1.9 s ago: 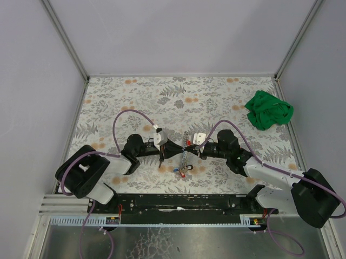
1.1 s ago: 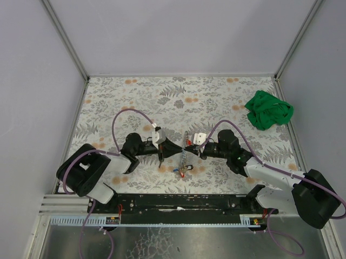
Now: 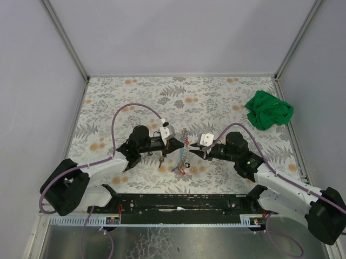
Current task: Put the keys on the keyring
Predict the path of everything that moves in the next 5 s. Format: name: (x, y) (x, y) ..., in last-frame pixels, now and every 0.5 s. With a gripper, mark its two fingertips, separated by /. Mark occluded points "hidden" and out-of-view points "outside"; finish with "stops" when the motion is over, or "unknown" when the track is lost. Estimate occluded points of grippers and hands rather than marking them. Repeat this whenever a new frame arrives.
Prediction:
robot's left gripper: (185, 145)/(185, 145) (185, 147)/(185, 147) (183, 145)/(183, 145) (183, 148)/(183, 148) (184, 149)/(184, 149) (184, 149)/(184, 149) (184, 150)/(184, 150) (185, 151)/(185, 151) (183, 153)/(183, 153) (184, 154)/(184, 154) (184, 151)/(184, 153)
robot's right gripper: (189, 150)/(190, 145) (190, 149)/(192, 143) (191, 148)/(194, 143) (187, 151)/(190, 145) (183, 149)/(186, 143) (191, 139)/(195, 134) (186, 152)/(187, 147) (183, 151)/(183, 148) (184, 154)/(185, 151) (183, 153)/(183, 150) (184, 151)/(184, 151)

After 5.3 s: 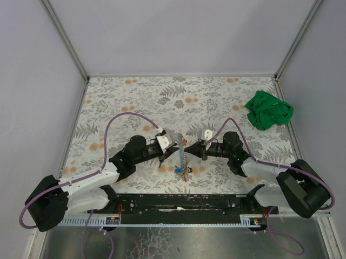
robot's left gripper: (179, 146)/(180, 148) (178, 146)/(179, 149) (181, 147)/(182, 149) (180, 145)/(181, 147) (180, 144)/(180, 146) (181, 146)/(181, 146) (180, 148)/(180, 148) (181, 149)/(181, 149) (182, 151)/(182, 151) (182, 153)/(182, 153) (178, 150)/(179, 153)

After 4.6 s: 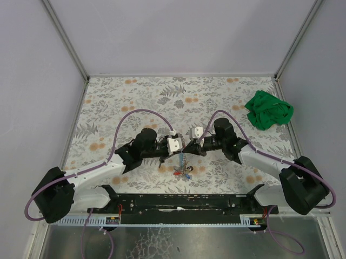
robot's right gripper: (182, 151)/(182, 150) (182, 150)/(182, 150) (182, 149)/(182, 149) (180, 149)/(180, 149) (180, 151)/(180, 151) (183, 150)/(183, 145) (180, 148)/(186, 132) (183, 145)/(192, 132) (188, 138)/(200, 126) (187, 144)/(197, 131) (181, 134)/(189, 123)

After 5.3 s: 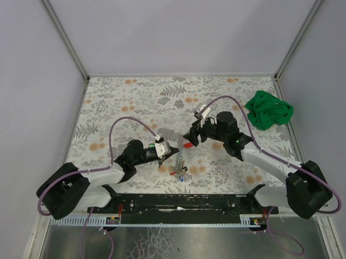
large keyring with blue grip: (180, 157) (174, 126) (159, 121) (159, 123) (164, 127) (173, 132) (175, 139) (174, 143) stops
key with red tag: (188, 145) (180, 144) (166, 130) (167, 132) (172, 137) (182, 147) (181, 154) (176, 135) stops
key with yellow tag: (162, 157) (162, 157) (162, 157) (165, 157) (175, 159) (195, 156) (204, 154) (204, 154) (204, 154) (204, 153) (205, 152)
robot's left gripper: (180, 150)/(180, 150) (173, 120)/(173, 120) (154, 110)/(154, 110) (151, 112)/(151, 112) (157, 115)/(157, 115) (174, 123)/(174, 123) (176, 134)/(176, 134) (176, 141)/(176, 141) stops
robot's right gripper: (184, 136)/(192, 125) (186, 142)/(194, 131) (170, 159)/(176, 151) (160, 157)/(167, 149) (169, 155)/(174, 151) (201, 151)/(208, 150) (204, 149)/(210, 147) (204, 154)/(209, 153) (204, 154)/(207, 153) (205, 150)/(205, 150) (203, 147)/(203, 147)

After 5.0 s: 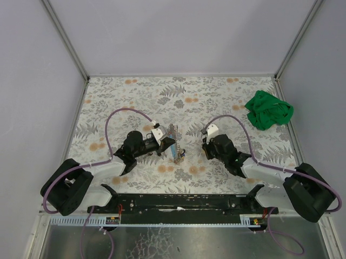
large keyring with blue grip: (174, 144) (174, 144) (174, 144) (174, 144) (174, 144) (174, 144) (175, 146) (177, 152) (179, 158) (177, 154) (177, 155)
key with red tag: (175, 133) (175, 133) (175, 133) (175, 133) (175, 132) (175, 132) (176, 134) (179, 138) (181, 142) (179, 144) (178, 144)
key with yellow tag: (205, 152) (202, 150) (200, 148) (201, 148) (201, 148) (201, 148) (199, 148) (195, 150) (191, 152) (185, 156) (185, 157)
robot's left gripper: (176, 141)/(176, 141) (176, 141)/(176, 141) (176, 141)/(176, 141) (176, 141)/(176, 141) (176, 141)/(176, 141) (176, 141)/(176, 141) (176, 141)/(176, 141) (177, 149)/(177, 149) (178, 153)/(178, 153) stops
robot's right gripper: (203, 147)/(203, 147) (198, 144)/(198, 144) (194, 143)/(198, 141) (194, 142)/(199, 139) (195, 146)/(198, 144) (197, 146)/(198, 145) (199, 146)/(199, 146) (195, 146)/(195, 146) (187, 153)/(187, 153) stops

